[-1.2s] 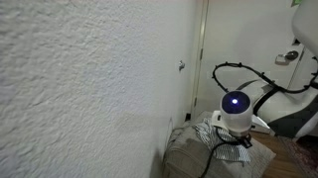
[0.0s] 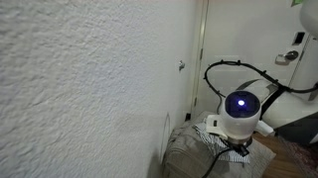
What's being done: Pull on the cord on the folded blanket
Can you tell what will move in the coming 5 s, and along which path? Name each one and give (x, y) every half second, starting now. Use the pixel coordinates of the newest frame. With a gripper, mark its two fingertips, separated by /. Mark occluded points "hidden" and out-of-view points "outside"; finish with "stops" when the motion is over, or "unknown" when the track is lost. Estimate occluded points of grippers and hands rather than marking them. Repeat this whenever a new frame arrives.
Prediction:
black power cord: (224, 149) (224, 149) (224, 149) (224, 149) (224, 149) (224, 149) (224, 149) (224, 150) (224, 150) (220, 149) (216, 144)
gripper: (230, 145)/(231, 147) (230, 149)/(232, 150) (231, 160)/(242, 166) (225, 172)/outside (220, 173)/outside (209, 153)/(233, 162) (208, 152)/(228, 162) (212, 152)/(221, 157) (214, 154)/(221, 157) (213, 152)/(215, 153) (207, 139)/(209, 141)

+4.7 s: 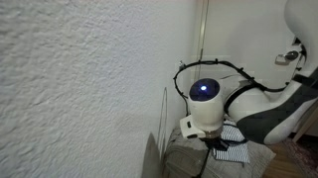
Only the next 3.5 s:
black power cord: (219, 148) (214, 142) (213, 138) (215, 134) (219, 134) (224, 134) stops
gripper: (210, 146)/(212, 148) (203, 138)/(205, 140) (200, 133)/(202, 135) (210, 123)/(211, 125) (223, 119)/(223, 121) (226, 124)/(228, 129) (222, 130)/(231, 146) (220, 141)/(235, 162)

